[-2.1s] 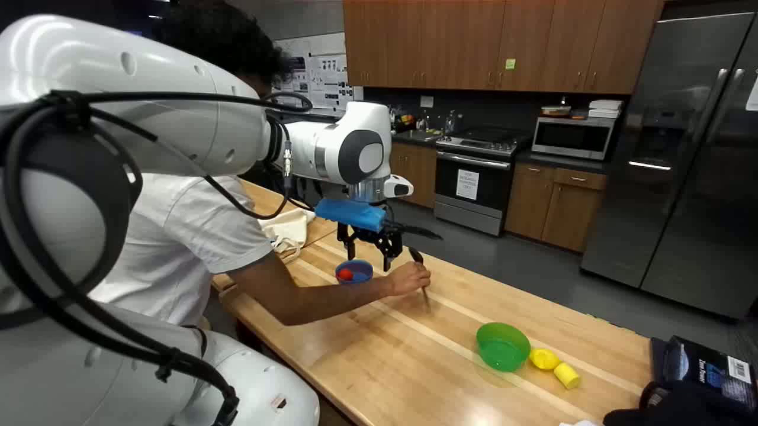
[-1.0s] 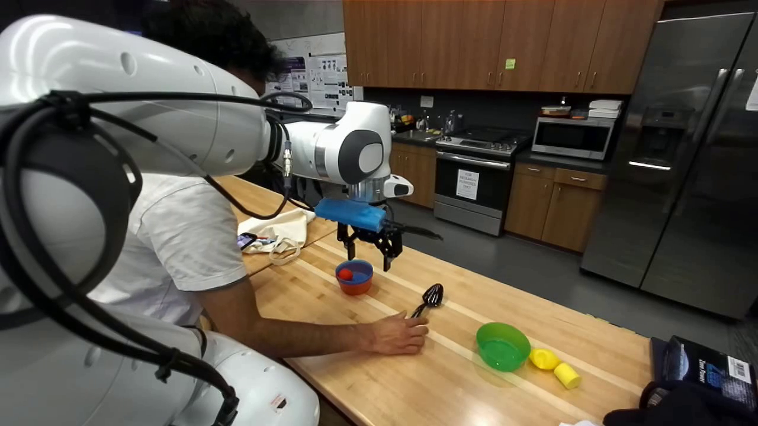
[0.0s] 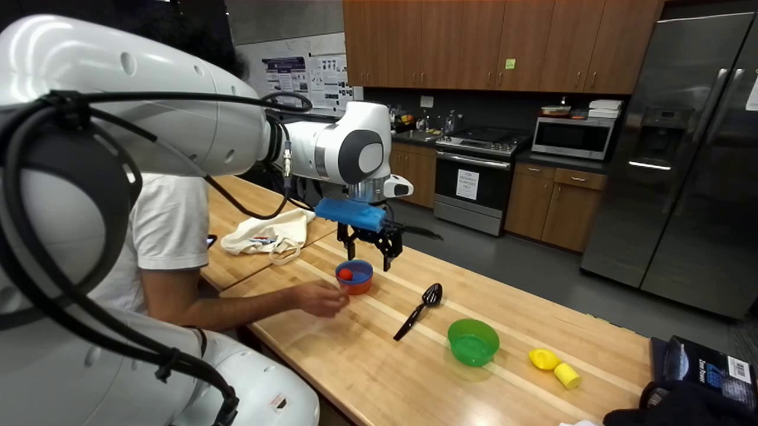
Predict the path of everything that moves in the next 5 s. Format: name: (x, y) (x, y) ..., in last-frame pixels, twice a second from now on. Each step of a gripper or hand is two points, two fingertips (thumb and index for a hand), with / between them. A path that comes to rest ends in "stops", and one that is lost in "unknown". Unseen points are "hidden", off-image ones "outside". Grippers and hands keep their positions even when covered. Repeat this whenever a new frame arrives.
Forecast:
human hand: (335, 285)/(349, 295) (195, 240)/(205, 246) outside outside outside outside outside outside outside outside outside
gripper: (386, 271)/(354, 261) (388, 271)/(355, 262) (390, 270)/(357, 262) (394, 242)/(362, 230) (397, 212)/(368, 199) (397, 216)/(369, 202) (401, 228)/(374, 213) (408, 242)/(382, 229) (411, 241)/(384, 228) (409, 244)/(383, 230) (409, 260)/(385, 247)

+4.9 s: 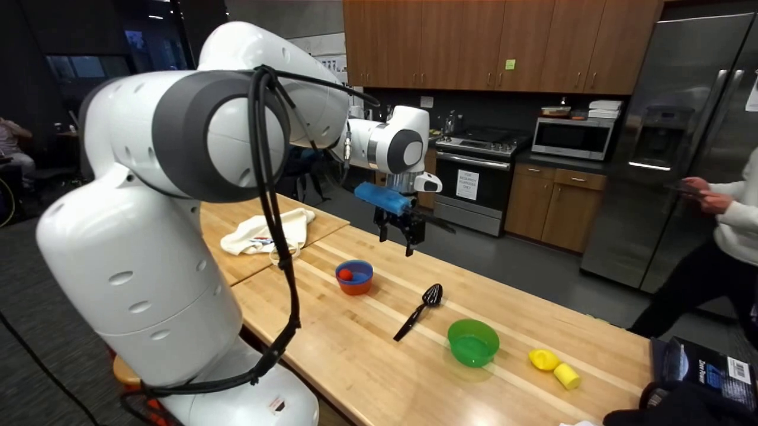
gripper: (408, 256)/(384, 243) (411, 266)/(388, 253) (414, 269)/(391, 257) (418, 278)/(396, 267) (421, 285)/(398, 273) (421, 288)/(399, 277) (417, 293)/(395, 282) (415, 300)/(394, 289) (424, 297)/(403, 287) (426, 305)/(406, 294) (427, 307)/(407, 297)

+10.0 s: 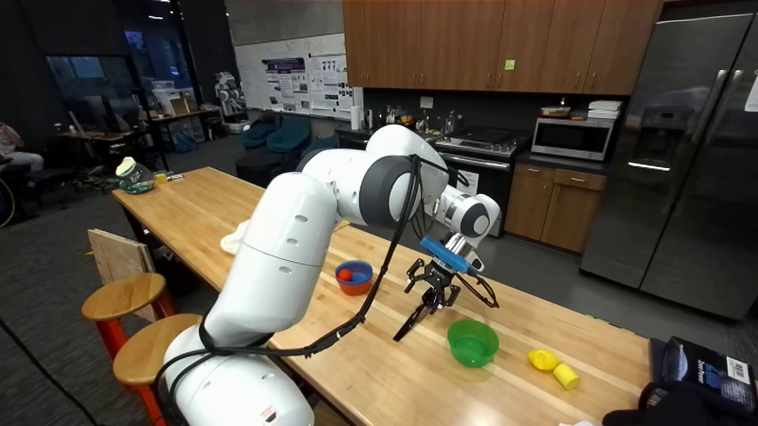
gripper: (430, 314)/(406, 294) (432, 317)/(409, 297) (430, 322)/(407, 303) (430, 324)/(407, 304) (434, 326)/(408, 306) (443, 327)/(415, 308) (446, 325)/(417, 308) (451, 322)/(421, 308) (455, 316)/(425, 306) (452, 312)/(422, 305) (449, 306)/(420, 301)

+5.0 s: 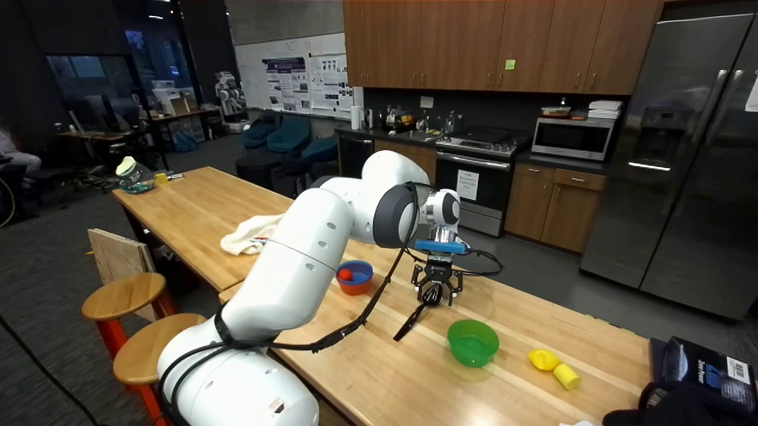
black slotted spoon: (422, 308) (422, 308) (425, 311) (435, 315) stops
gripper: (449, 306)/(420, 301) (447, 305)/(420, 301) (446, 304)/(422, 302) (461, 297)/(440, 306) (465, 286)/(453, 300) (463, 285)/(454, 299) (453, 280)/(442, 294) (448, 278)/(438, 294) (446, 279)/(436, 296) (444, 285)/(434, 302) (445, 287)/(435, 304)

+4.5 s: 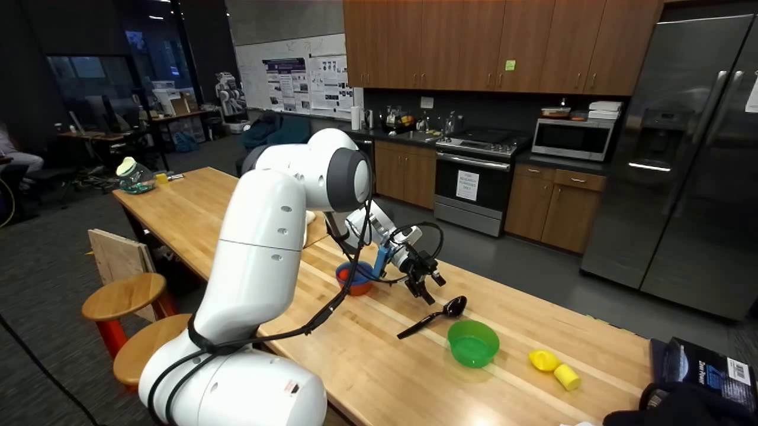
gripper: (444, 285)/(434, 302) (445, 287)/(435, 304) (444, 286)/(434, 304) (439, 289)/(430, 307) (439, 291)/(429, 310) (439, 294)/(429, 314) (438, 294)/(430, 314) (439, 295)/(430, 314) (444, 297)/(435, 317) (451, 300)/(441, 320) (452, 309)/(447, 318)

